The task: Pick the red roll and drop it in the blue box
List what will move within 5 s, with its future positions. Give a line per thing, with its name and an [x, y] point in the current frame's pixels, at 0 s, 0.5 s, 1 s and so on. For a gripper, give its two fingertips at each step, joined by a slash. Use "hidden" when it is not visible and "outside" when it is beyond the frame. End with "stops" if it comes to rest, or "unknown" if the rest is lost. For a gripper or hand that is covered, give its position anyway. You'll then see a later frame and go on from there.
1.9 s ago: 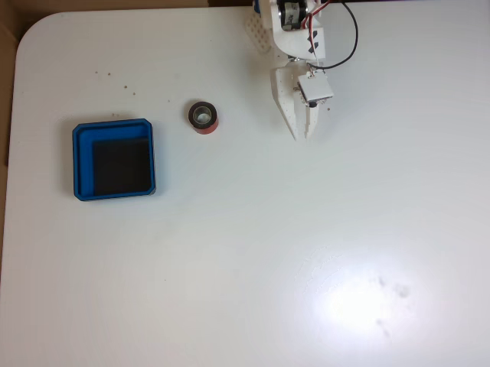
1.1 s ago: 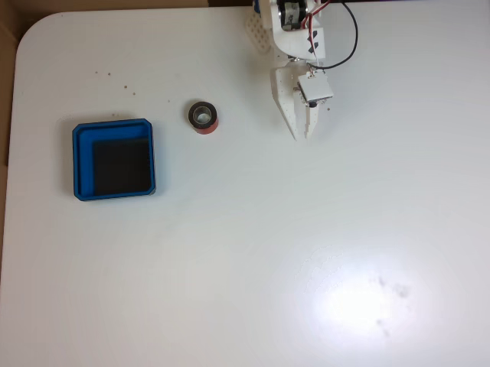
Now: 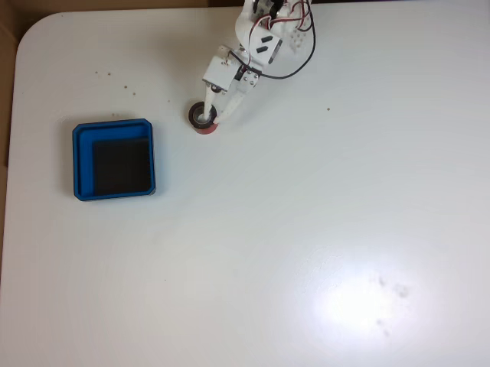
gripper: [205, 118]/[205, 118] [201, 115]/[201, 115] [205, 111]/[205, 111] [195, 123]/[199, 132] [196, 122]/[201, 133] [201, 121]/[206, 132] [199, 123]/[206, 137] [203, 122]/[210, 137] [205, 121]/[212, 136] [205, 121]/[209, 128] [202, 120]/[202, 121]

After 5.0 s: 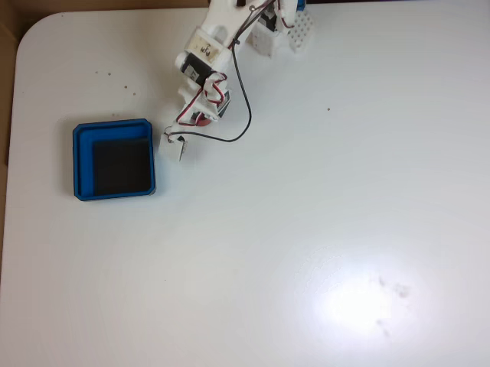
red roll with black top: [199, 110] [159, 133] [119, 157] [114, 155] [120, 157] [128, 160] stops
gripper: [202, 120]/[202, 121] [164, 132]/[165, 133] [124, 164]/[124, 165] [122, 164]/[122, 165] [116, 158]/[116, 159] [113, 157]/[114, 165] [122, 116]/[124, 124] [139, 96]/[142, 103] [162, 85]/[166, 90] [208, 123]/[214, 126] [298, 139]/[298, 139]

